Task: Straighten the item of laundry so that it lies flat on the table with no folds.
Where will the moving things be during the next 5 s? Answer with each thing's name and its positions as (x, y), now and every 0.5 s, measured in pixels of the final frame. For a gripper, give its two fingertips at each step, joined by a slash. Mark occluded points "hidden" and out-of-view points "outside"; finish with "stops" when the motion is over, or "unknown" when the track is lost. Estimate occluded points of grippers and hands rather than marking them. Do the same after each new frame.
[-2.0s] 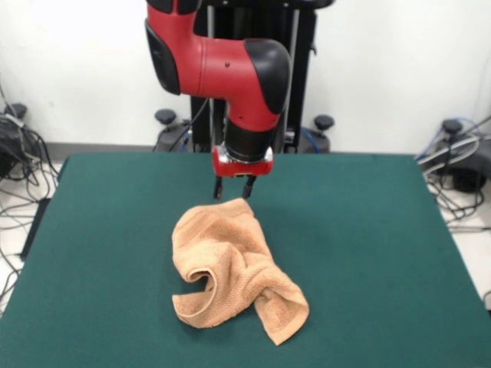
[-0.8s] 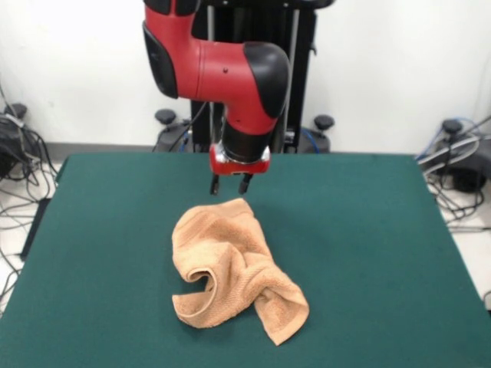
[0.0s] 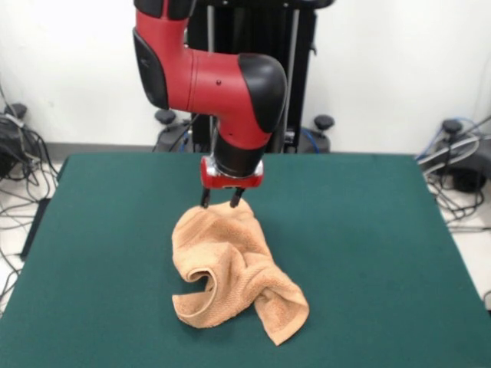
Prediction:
gripper: (233, 206)/(212, 207) (232, 211)/(210, 212) (232, 211)/(211, 212) (233, 211)/(212, 212) (233, 212)/(212, 213) (236, 217)/(215, 218) (237, 218)/(217, 220) stops

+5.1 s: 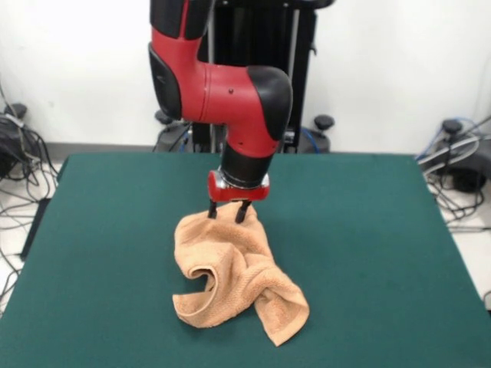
gripper: (239, 221)/(218, 223) (239, 221)/(219, 223) (239, 221)/(219, 223) (237, 222)/(230, 222) (233, 222)/(233, 222) (233, 222)/(233, 222) (231, 215)/(231, 215) (230, 184)/(230, 184) (234, 174)/(234, 174) (237, 174)/(237, 174) (238, 180)/(238, 180)

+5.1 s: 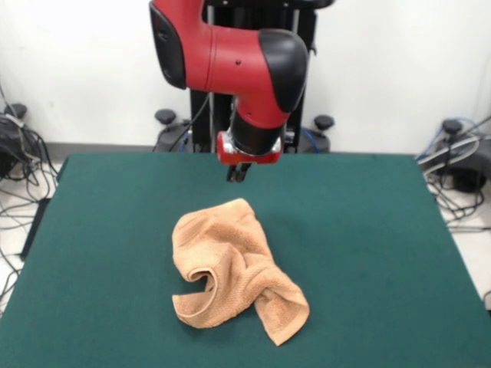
gripper: (238, 180)/(238, 180) (240, 180)/(240, 180) (241, 180)/(241, 180) (246, 180)/(238, 181) (252, 180)/(232, 181) (252, 179)/(231, 181) (256, 182)/(237, 187) (268, 183)/(250, 190) (273, 170)/(260, 184) (273, 178)/(264, 194) (260, 196)/(249, 212)

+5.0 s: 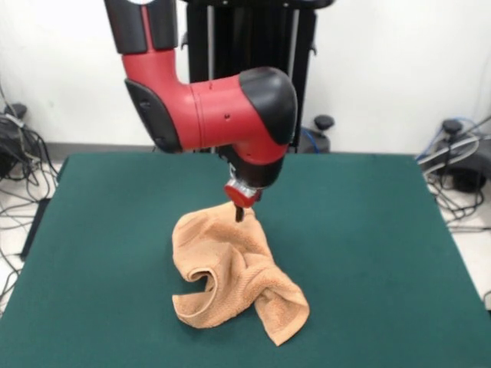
gripper: (258, 199)/(246, 215) (250, 212)/(237, 228) (248, 211)/(235, 226) (233, 189)/(218, 205) (232, 185)/(217, 202) (238, 193)/(224, 209) (245, 204)/(231, 220) (244, 204)/(230, 220) (238, 207)/(224, 223) (231, 222)/(216, 237) (231, 221)/(216, 236)

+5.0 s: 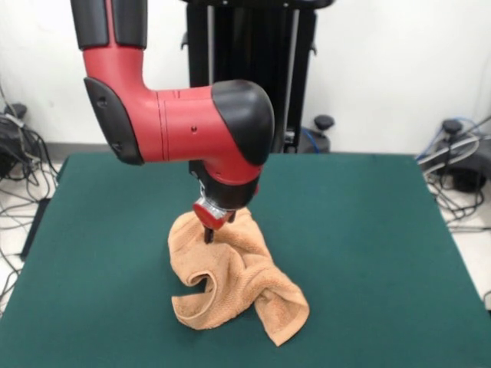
gripper: (231, 221)/(216, 236) (234, 219)/(220, 235) (236, 221)/(223, 236) (240, 225)/(227, 241) (240, 226)/(227, 241) (240, 227)/(227, 243) (234, 234)/(229, 240) (231, 239)/(231, 239) (231, 238)/(231, 239) (234, 229)/(234, 230) (232, 215)/(230, 218)

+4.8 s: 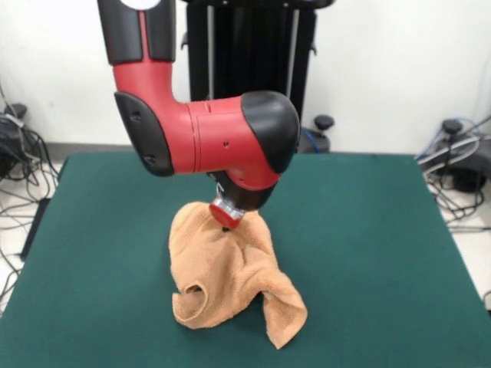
gripper: (233, 222)/(233, 222) (235, 203)/(220, 219) (223, 206)/(223, 206) (228, 208)/(228, 208) (244, 225)/(244, 225) (239, 228)/(239, 228) (242, 234)/(242, 234) stops

